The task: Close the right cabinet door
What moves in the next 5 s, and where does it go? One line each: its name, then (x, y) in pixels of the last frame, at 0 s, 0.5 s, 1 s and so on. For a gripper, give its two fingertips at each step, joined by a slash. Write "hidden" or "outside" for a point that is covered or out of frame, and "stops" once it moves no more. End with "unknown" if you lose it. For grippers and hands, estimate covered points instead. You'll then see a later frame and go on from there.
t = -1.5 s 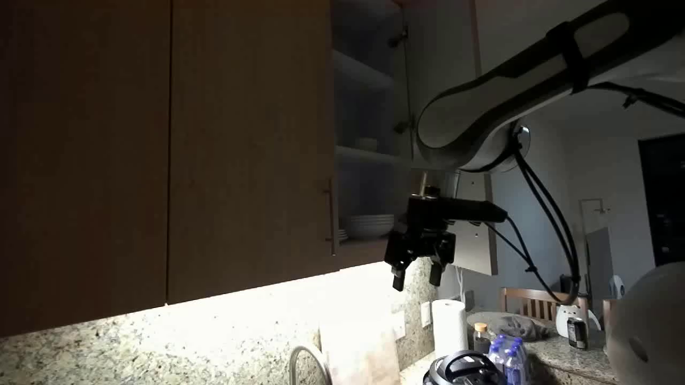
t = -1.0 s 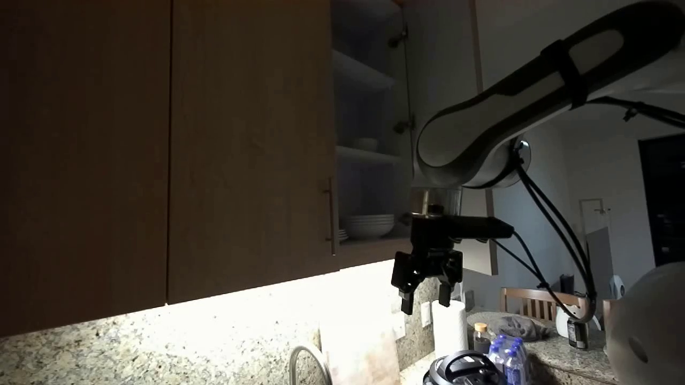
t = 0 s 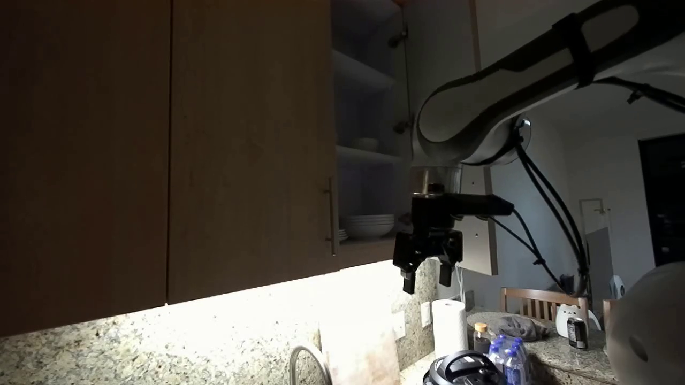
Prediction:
gripper: (444, 285)/(410, 291) (465, 260)/(434, 269) (484, 229)/(452, 236) (489, 202)/(452, 204) (507, 187)/(465, 186) (510, 184)/(481, 183) (501, 178)/(494, 178) (514, 168)/(510, 168) (523, 156)/(519, 155) (519, 150)/(515, 150) (517, 148)/(514, 148)

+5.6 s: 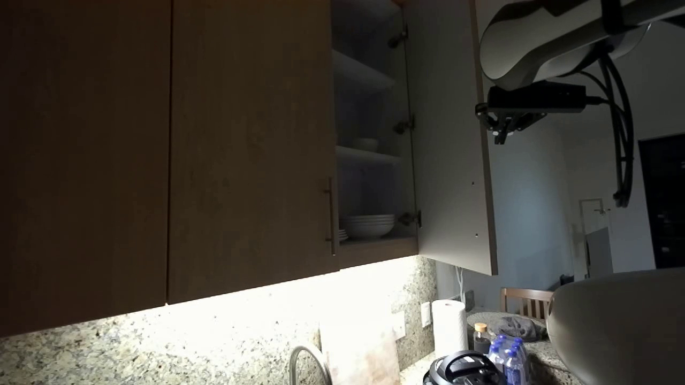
wooden cabinet door: (449, 128) (449, 128) (449, 128) (449, 128) (448, 128) (439, 129) (430, 129) (425, 130) (420, 130) (404, 130) (396, 130)
gripper: (501, 141)/(498, 141) (490, 142)/(487, 142) (494, 138)/(491, 138) (503, 138)/(500, 137) (508, 140)/(505, 140) (495, 142)/(492, 142) (467, 152)/(464, 151) (458, 148)/(456, 147) (441, 142)/(438, 142) (432, 139)/(430, 139) (427, 137)/(424, 136)

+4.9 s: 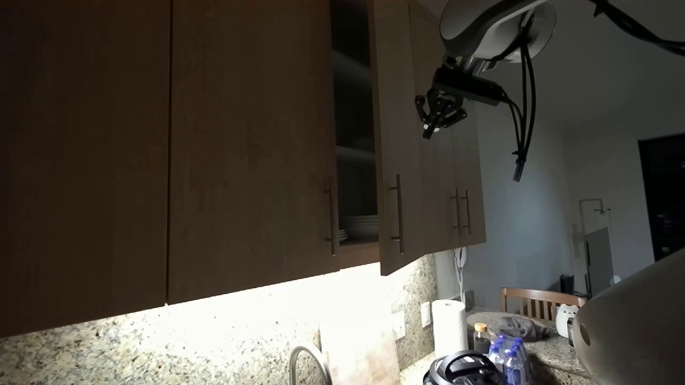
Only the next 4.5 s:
wooden cabinet door: (397, 130) (390, 130) (384, 130) (380, 130) stops
gripper: (428, 137)/(425, 136) (421, 132)/(419, 132) (412, 133)/(410, 132) (417, 155)/(415, 155) (419, 186)/(417, 186) (425, 202)/(424, 203) (420, 211)/(418, 212) (420, 219)/(419, 219) (426, 213)/(416, 219) (444, 210)/(424, 216)

